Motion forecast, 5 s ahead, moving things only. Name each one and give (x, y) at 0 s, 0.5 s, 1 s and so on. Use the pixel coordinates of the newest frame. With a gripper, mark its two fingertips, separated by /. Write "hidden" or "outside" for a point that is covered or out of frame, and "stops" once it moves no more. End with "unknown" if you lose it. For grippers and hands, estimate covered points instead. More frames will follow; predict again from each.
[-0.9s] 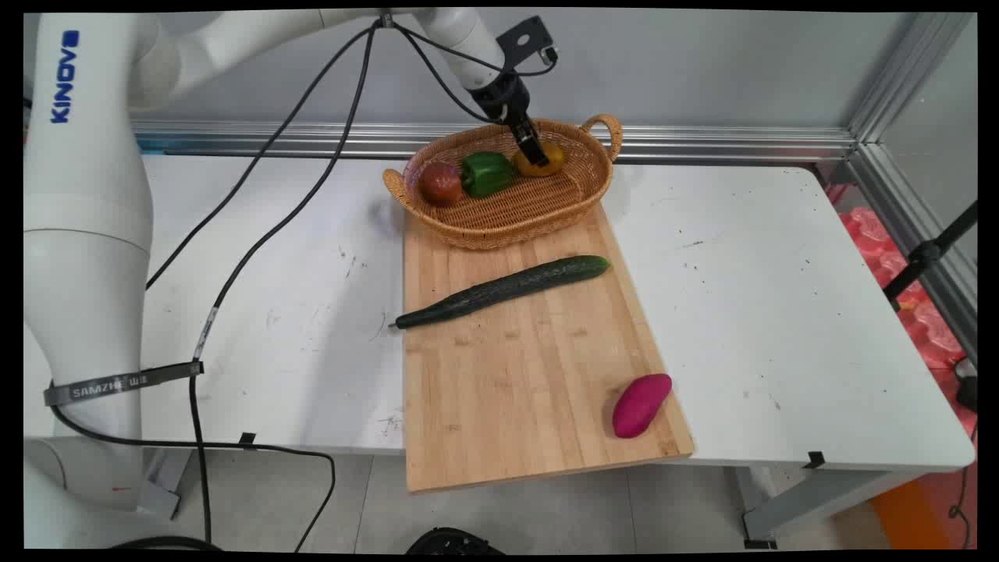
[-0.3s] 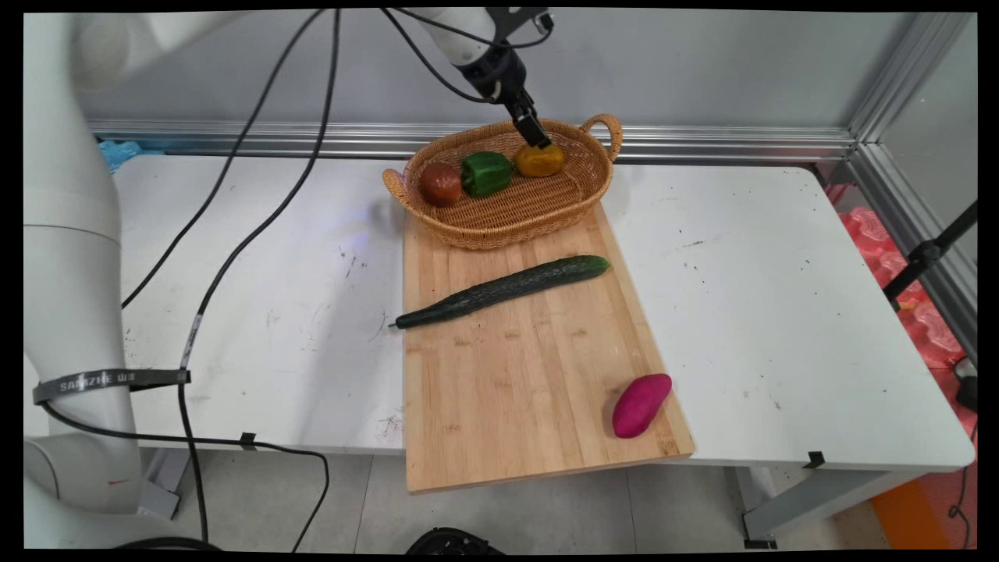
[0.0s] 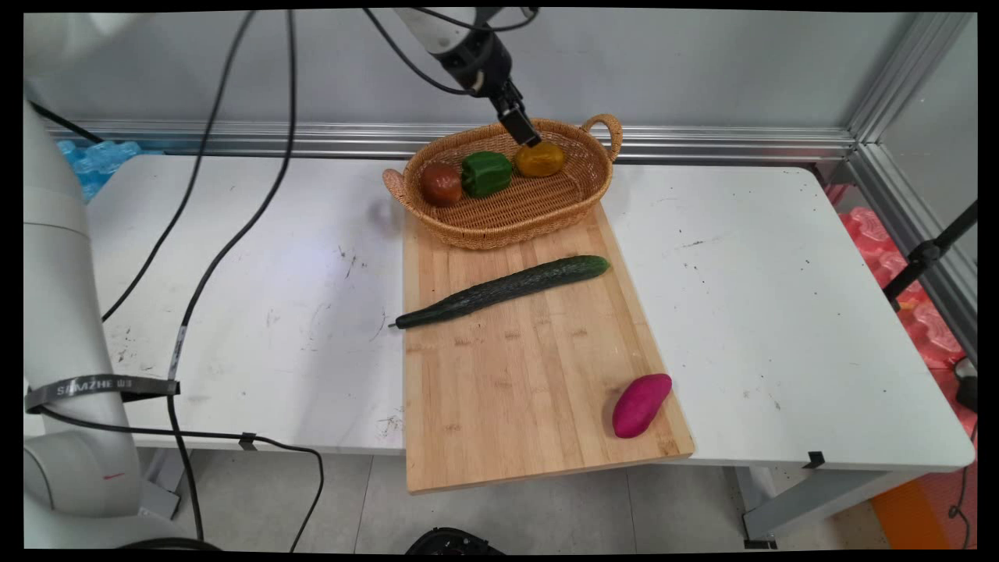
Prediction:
dark green cucumber: (504, 289) (504, 289) (504, 289) (504, 289) (504, 289) (504, 289) (507, 292) (512, 298) (517, 296) (519, 242) (515, 178)
robot gripper: (532, 145)/(523, 131) (503, 159)/(494, 144) (483, 195)/(475, 177) (494, 235)/(486, 214) (524, 273)/(514, 251) (548, 300)/(536, 269) (560, 311)/(546, 278) (561, 309)/(549, 280) (562, 300)/(552, 275) (566, 247)/(555, 222) (564, 186)/(553, 162)

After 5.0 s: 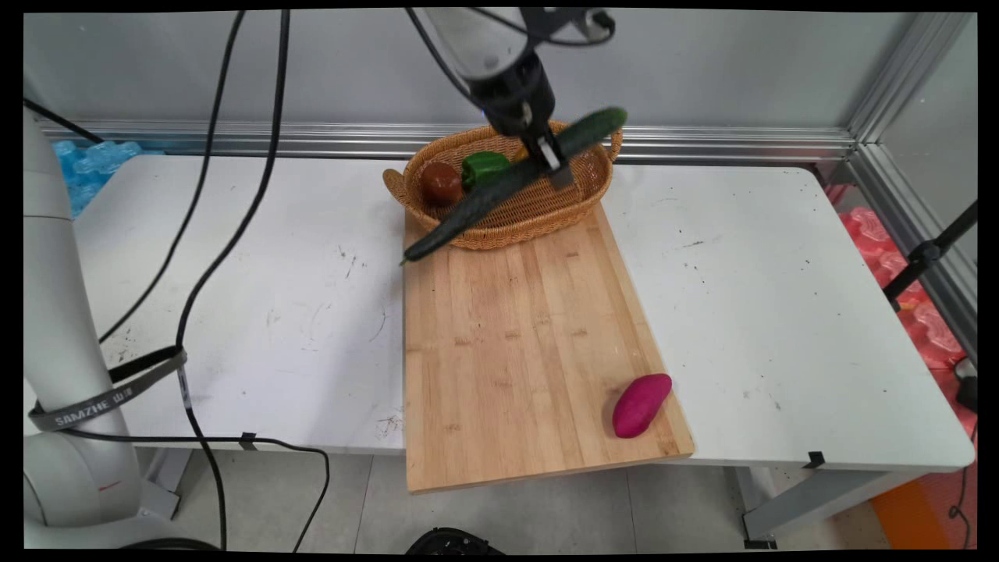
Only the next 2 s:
dark green cucumber: (515, 178) (514, 120) (514, 115) (520, 137) (526, 156)
robot gripper: (564, 186)/(553, 162) (555, 127)/(546, 107) (551, 121)/(542, 101) (554, 142)/(547, 122) (559, 161)/(551, 142)

